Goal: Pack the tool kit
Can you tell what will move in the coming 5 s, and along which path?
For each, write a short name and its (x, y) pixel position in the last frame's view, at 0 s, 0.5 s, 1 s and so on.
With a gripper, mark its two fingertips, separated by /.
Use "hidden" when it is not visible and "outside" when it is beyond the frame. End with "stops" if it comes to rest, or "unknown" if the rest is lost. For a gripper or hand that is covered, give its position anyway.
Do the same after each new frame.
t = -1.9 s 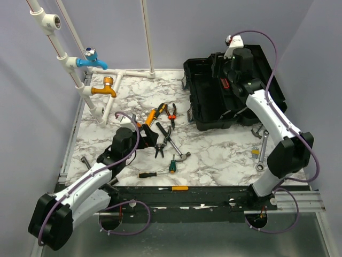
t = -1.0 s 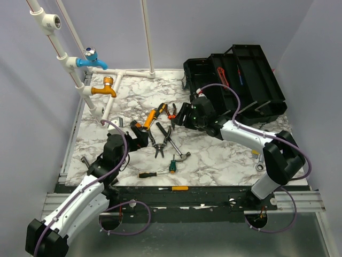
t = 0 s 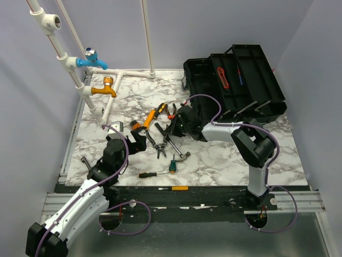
black-handled wire stripper: (158, 144) (160, 142) (164, 141) (173, 121) (194, 89) hidden hidden hidden (204, 101) hidden hidden
robot's left gripper: (129, 139)/(145, 136) (129, 138)/(145, 136) (133, 137)/(148, 136) (132, 136)/(147, 136) (133, 137)/(147, 136) (133, 137)/(147, 136) (132, 137)/(147, 136) (133, 138)/(148, 137) (136, 137)/(151, 138) (138, 123)/(156, 123) (151, 106)/(165, 108)
robot's right gripper: (166, 132)/(167, 132) (166, 128)/(167, 128) (170, 129)/(171, 128) (178, 111)/(179, 111) (201, 83)/(202, 83) (202, 82)/(203, 81) (204, 89)/(204, 88) (197, 88)/(205, 83) (182, 88)/(198, 82) (181, 112)/(195, 108) (185, 107)/(199, 104)

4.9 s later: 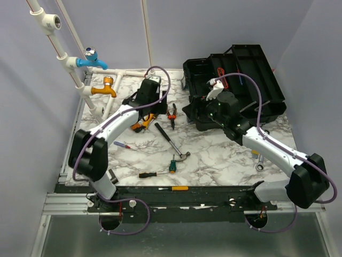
yellow and black screwdriver: (157, 116) (157, 116) (156, 118) (160, 114) (169, 102) (179, 91) (198, 86) (209, 99) (210, 107) hidden hidden
robot's left gripper: (148, 107)/(163, 108) (155, 107)/(167, 109) (157, 112)/(166, 112) (155, 117)/(162, 118) (155, 127)/(156, 127) (162, 104)/(163, 104) (202, 88)/(203, 87) (201, 99)/(212, 92) (151, 108)/(169, 107) (134, 133)/(151, 130) (131, 132)/(148, 132)
robot's right gripper: (183, 108)/(197, 104) (193, 104)/(207, 101) (195, 105)/(209, 102) (195, 106)/(209, 102) (195, 106)/(209, 102) (198, 104)/(213, 101) (217, 97)/(232, 99) (224, 98)/(240, 101) (212, 100)/(229, 102) (199, 101)/(214, 102) (175, 109)/(191, 107)

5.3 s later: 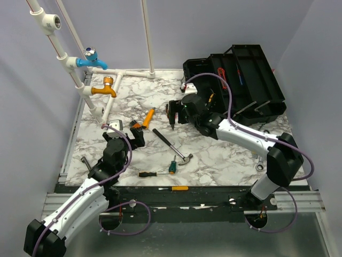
orange and black pliers: (172, 116) (172, 116) (172, 116) (173, 117) (177, 123) (181, 112) (204, 86) (202, 104) stops
robot's left gripper: (124, 134)/(142, 131) (131, 133)/(149, 133) (132, 133)/(149, 133) (132, 133)/(150, 133) (133, 133)/(150, 133) (133, 132)/(150, 133) (135, 132)/(152, 134) (135, 133)/(152, 134) (135, 133)/(152, 134) (130, 132)/(147, 131) (128, 133)/(145, 130)
robot's right gripper: (168, 115)/(183, 112) (162, 117)/(174, 114) (163, 114)/(172, 112) (169, 116)/(172, 115) (175, 121)/(176, 121) (179, 109)/(179, 108) (205, 90)/(205, 90) (200, 96)/(211, 94) (172, 127)/(186, 122) (169, 157)/(182, 157) (168, 167)/(179, 168)

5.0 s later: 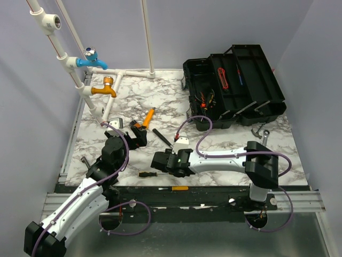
robot's left gripper: (128, 133)/(145, 130) (129, 133)/(146, 131) (130, 133)/(147, 131) (132, 134)/(149, 132) (132, 134)/(149, 133) (132, 134)/(149, 133) (132, 133)/(149, 132) (129, 136)/(146, 133) (124, 152)/(138, 141) (137, 178)/(146, 163) (142, 180)/(148, 170)
robot's right gripper: (168, 167)/(179, 168) (167, 164)/(174, 165) (194, 109)/(201, 110) (246, 77)/(252, 80) (250, 79)/(256, 82) (249, 77)/(263, 86) (207, 86)/(222, 87) (191, 126)/(205, 124) (187, 137)/(199, 133) stops

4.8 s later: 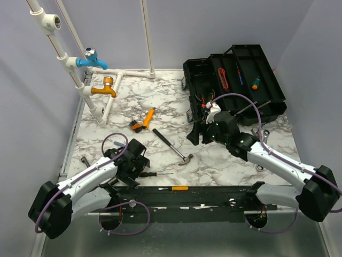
thin black-handled screwdriver: (154, 174) (153, 174) (161, 142) (186, 97) (198, 95) (198, 102) (198, 105) stops
robot's left gripper: (140, 182)/(149, 167) (145, 174)/(147, 171) (151, 138)/(153, 135) (183, 85)/(186, 83) (190, 88)/(204, 81) (172, 93)/(189, 89) (130, 127)/(148, 122) (111, 143)/(127, 132) (110, 150)/(126, 138) (120, 147)/(136, 137) (142, 138)/(156, 130)
robot's right gripper: (187, 136)/(199, 132) (189, 136)/(202, 132) (201, 126)/(215, 124) (230, 115)/(243, 118) (233, 116)/(246, 120) (207, 121)/(221, 120) (181, 138)/(192, 133) (164, 143)/(174, 136) (165, 143)/(172, 138) (171, 144)/(172, 143) (171, 142)/(172, 141)

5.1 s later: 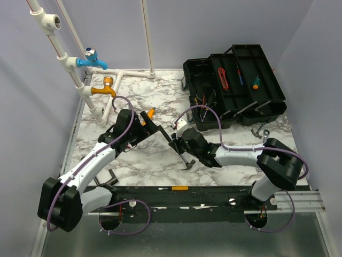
claw hammer with black grip: (176, 148) (175, 149) (175, 149) (174, 149) (176, 148) (171, 129) (192, 94) (205, 87) (203, 101) stops
robot's left gripper: (145, 137)/(159, 128) (156, 137)/(165, 130) (162, 132)/(164, 131) (161, 132)/(163, 131) (154, 135)/(167, 125) (127, 124)/(141, 114) (116, 132)/(130, 121) (128, 133)/(142, 124) (133, 132)/(146, 125) (136, 131)/(150, 123) (134, 132)/(149, 123)
robot's right gripper: (170, 142)/(171, 141) (168, 144)/(169, 143) (165, 147)/(173, 139) (170, 153)/(178, 146) (174, 152)/(176, 151) (168, 133)/(170, 132) (196, 88)/(199, 87) (200, 97)/(203, 97) (199, 97)/(209, 95) (182, 97)/(198, 92) (182, 118)/(199, 113)

